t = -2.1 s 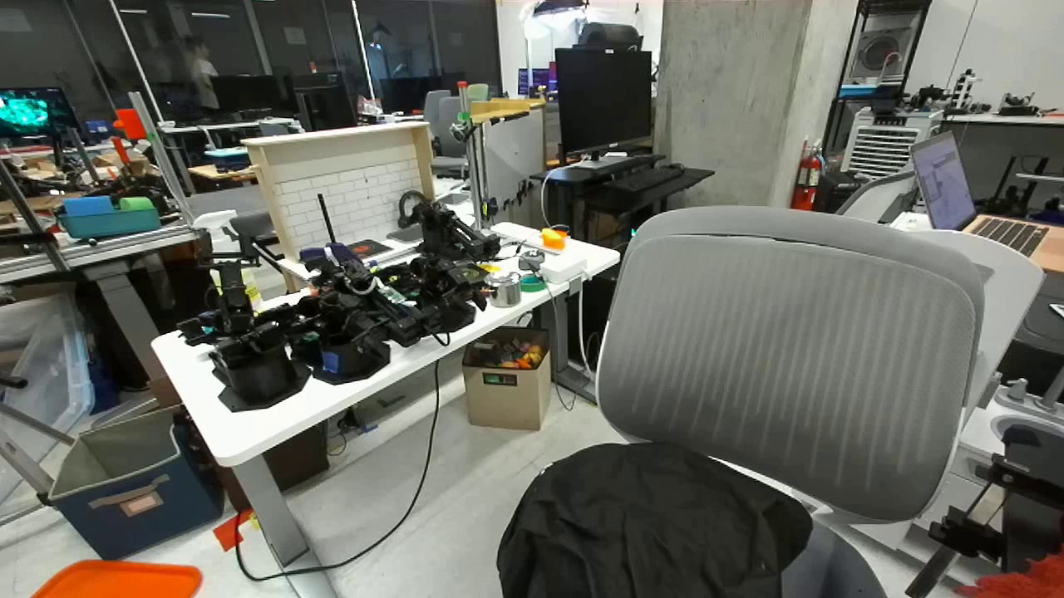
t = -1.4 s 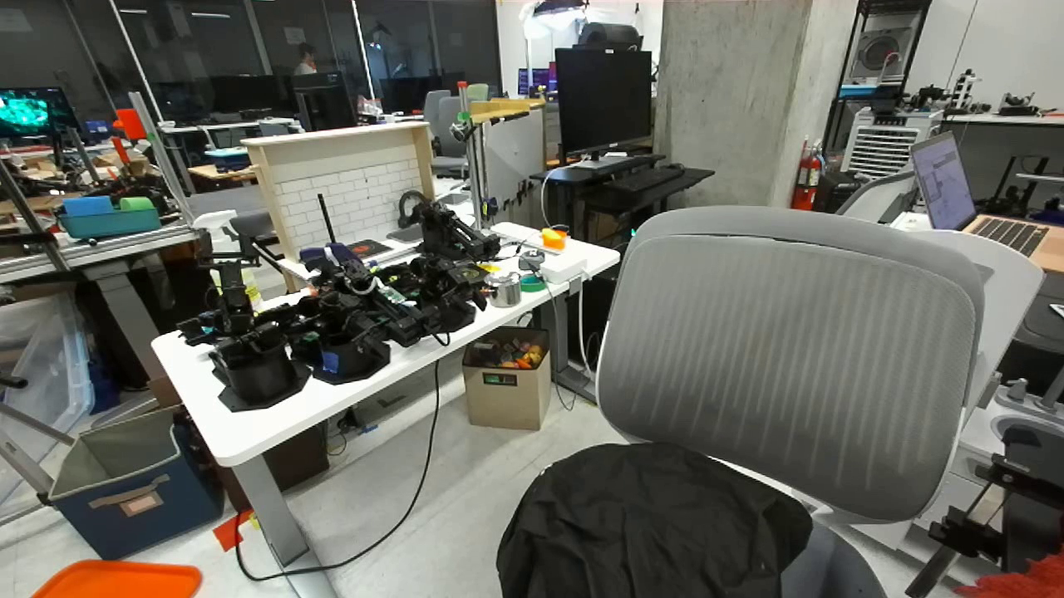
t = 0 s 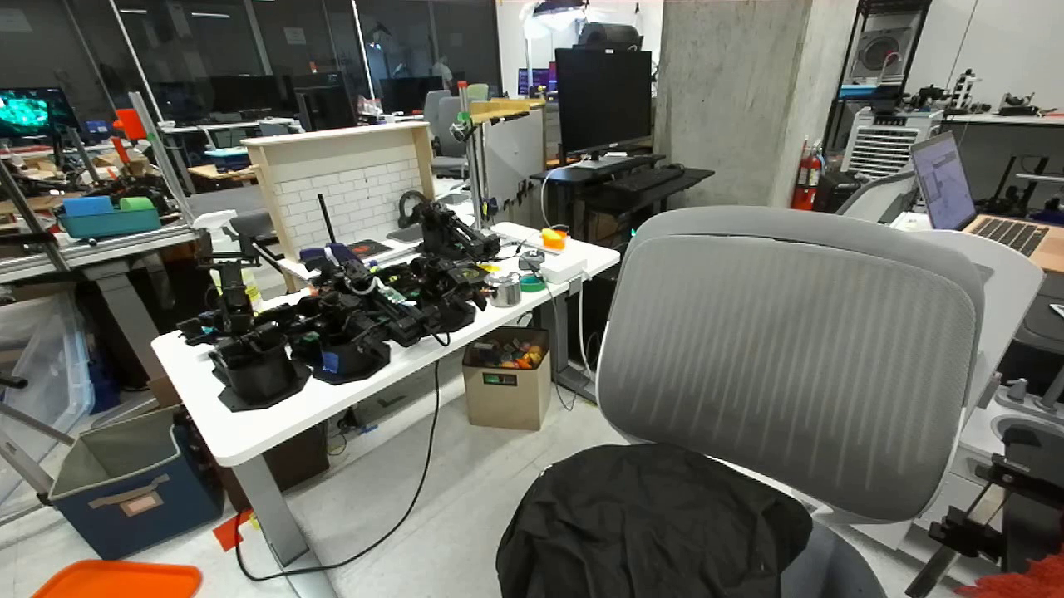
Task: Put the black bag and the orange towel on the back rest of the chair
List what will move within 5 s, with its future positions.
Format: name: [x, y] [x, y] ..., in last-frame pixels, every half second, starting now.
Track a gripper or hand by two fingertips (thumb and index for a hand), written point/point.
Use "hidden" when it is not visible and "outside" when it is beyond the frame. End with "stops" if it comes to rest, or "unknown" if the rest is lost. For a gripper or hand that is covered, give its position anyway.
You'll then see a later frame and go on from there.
human hand: outside outside [1030, 228]/[1002, 221] [1013, 224]/[981, 218] outside outside outside outside outside outside outside
gripper: outside outside outside outside outside outside outside outside [973, 130]/[940, 132] [891, 279]/[827, 285] [849, 364]/[777, 372]

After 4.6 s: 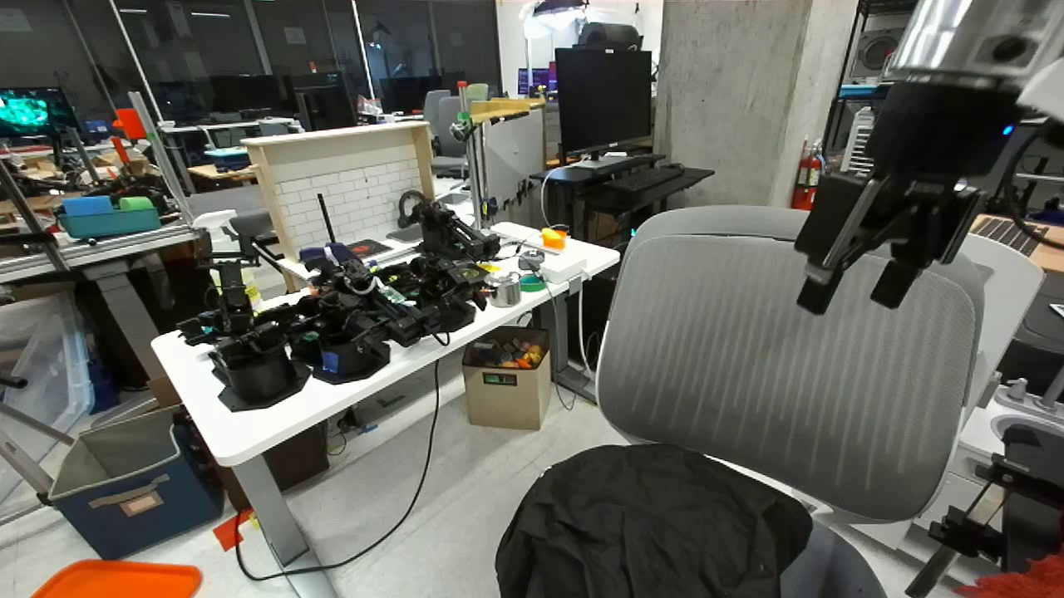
black bag: [652, 537] [652, 537] [652, 537] [652, 537] [652, 537] [652, 537] [650, 532] [666, 513] [696, 473] [722, 385] [764, 248]
gripper: [880, 304]/[813, 311] [841, 371]/[769, 379] [796, 421]/[721, 433] [790, 490]/[718, 513] [778, 495]/[710, 520] [788, 508]/[723, 533] [758, 496]/[726, 508] [745, 429]/[743, 430] [766, 359]/[763, 360] [769, 227]/[767, 228] [852, 32]/[849, 32]

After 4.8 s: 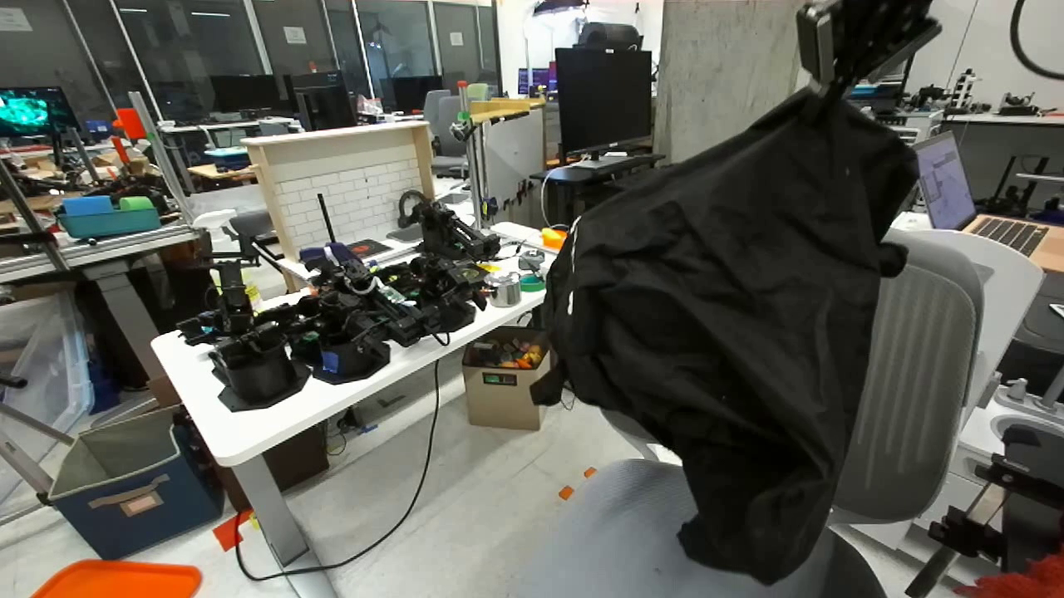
black bag: [742, 311] [801, 193] [850, 139] [805, 213] [781, 257] [757, 291] [741, 311] stops
gripper: [812, 117]/[810, 117] outside outside [870, 8]/[867, 7] [855, 80]/[853, 80] [844, 148]/[841, 148] [834, 186]/[832, 186] [832, 136]/[801, 142] [839, 66]/[780, 71] [850, 163]/[802, 167] [914, 255]/[878, 276]

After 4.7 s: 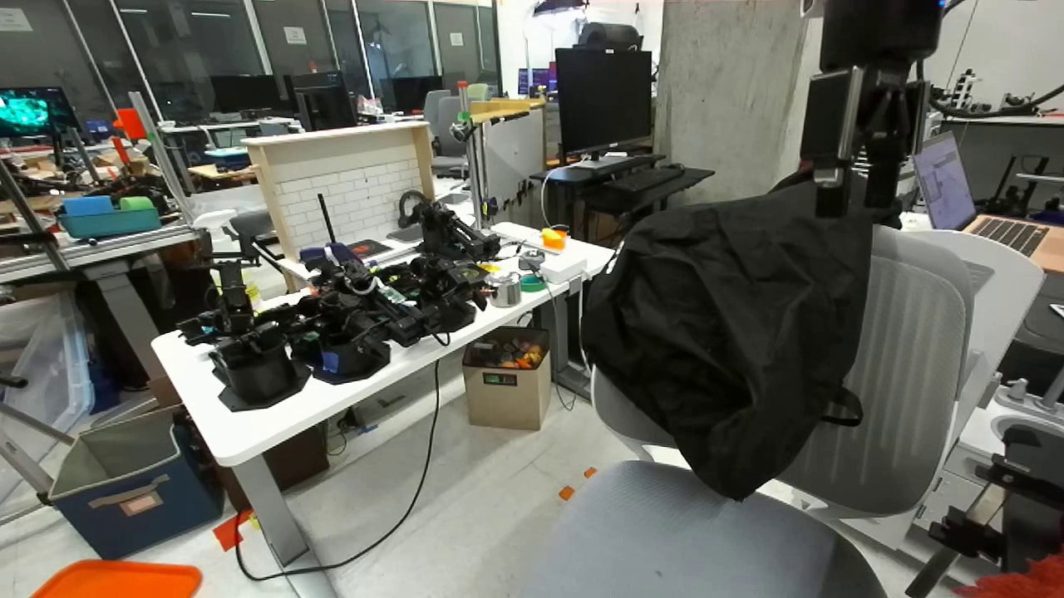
gripper: [877, 205]/[833, 216] [975, 317]/[956, 358] outside outside outside outside [1023, 490]/[1009, 555] [1025, 500]/[1013, 571] [999, 505]/[986, 576] [975, 538]/outside [1025, 561]/outside

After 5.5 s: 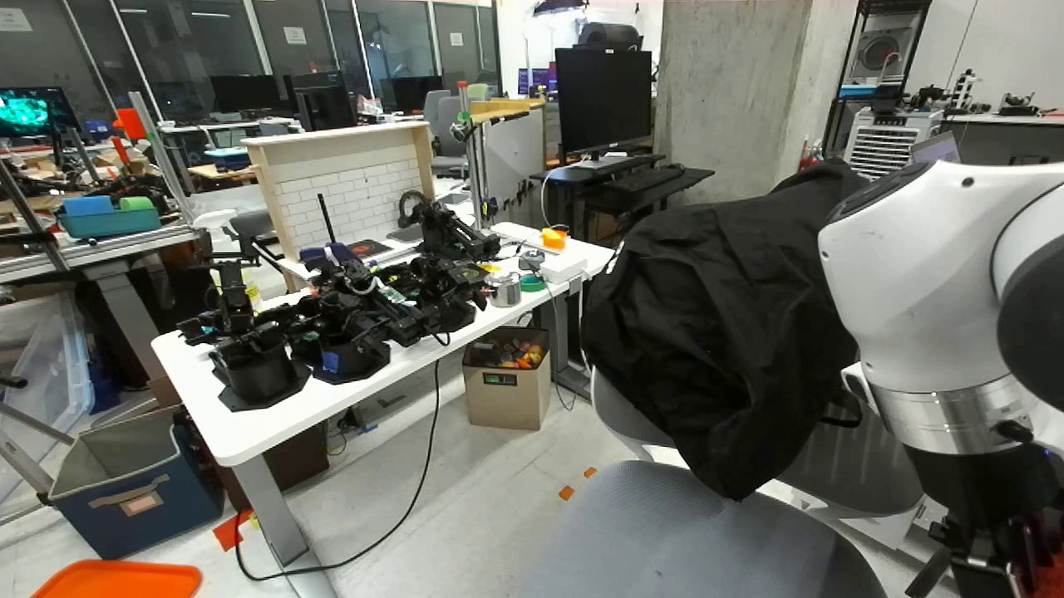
orange towel: [1027, 583] [1027, 583] [1028, 583] [1033, 582] [1037, 582] [1039, 577] [1022, 546] [987, 462] [942, 360] [895, 270] [848, 180]
gripper: [1036, 563]/outside [1052, 577]/outside [1055, 583]/outside [1051, 587]/outside outside outside [966, 524]/[964, 532] [922, 330]/[919, 335] [887, 87]/[882, 88] outside outside

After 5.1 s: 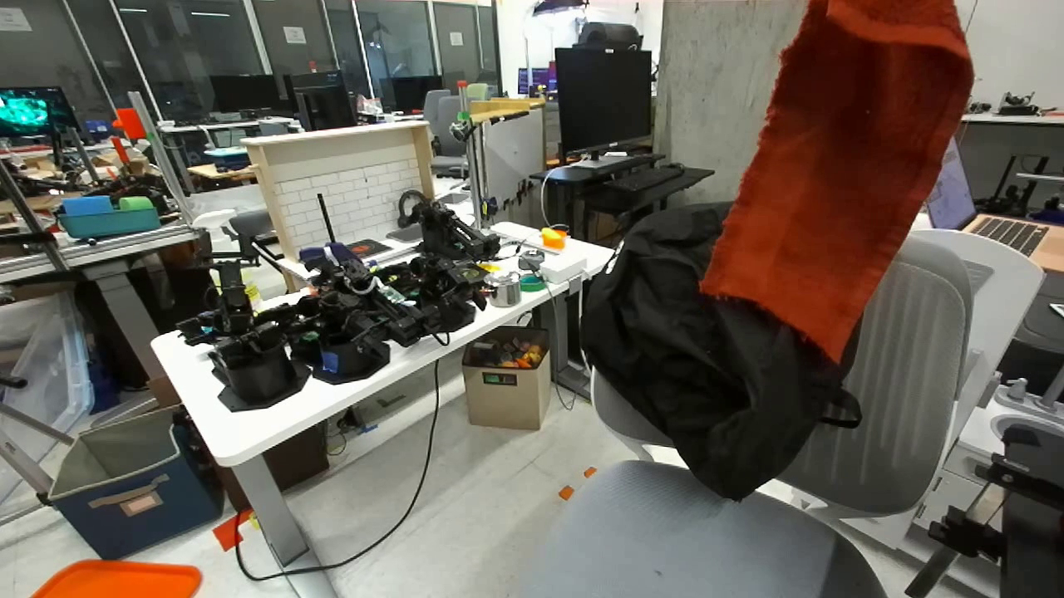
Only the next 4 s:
orange towel: [841, 168] [831, 201] [821, 235] [825, 231] [826, 236] [825, 244] stops
gripper: outside [833, 26]/[828, 26] [826, 123]/[821, 123] [844, 103]/[839, 103] [839, 135]/[833, 135] [821, 140]/[797, 140] [782, 60]/[734, 57] [724, 42]/[674, 31] [734, 37]/[683, 26]

